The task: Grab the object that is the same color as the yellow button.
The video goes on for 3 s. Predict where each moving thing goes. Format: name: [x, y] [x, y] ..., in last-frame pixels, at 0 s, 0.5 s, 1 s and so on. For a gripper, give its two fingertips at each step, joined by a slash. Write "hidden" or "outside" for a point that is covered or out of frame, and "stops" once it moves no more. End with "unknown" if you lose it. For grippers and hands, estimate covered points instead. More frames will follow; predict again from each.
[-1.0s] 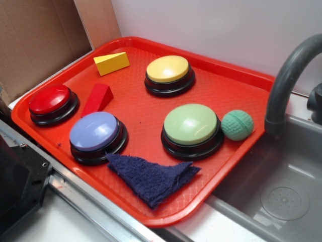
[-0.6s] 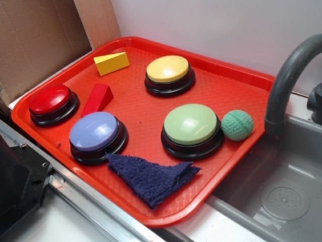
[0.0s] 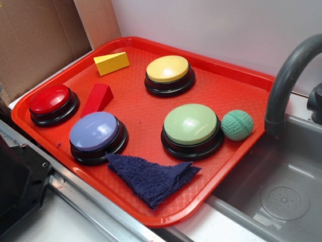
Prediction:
yellow wedge block: [111, 63] [111, 63] [111, 63] [111, 63] [111, 67] [112, 67] [110, 71]
robot's right gripper: outside outside/[96, 7] [95, 31]/[108, 41] [102, 49]/[111, 63] [107, 65]/[116, 79] [107, 73]/[115, 85] [104, 75]/[112, 87]

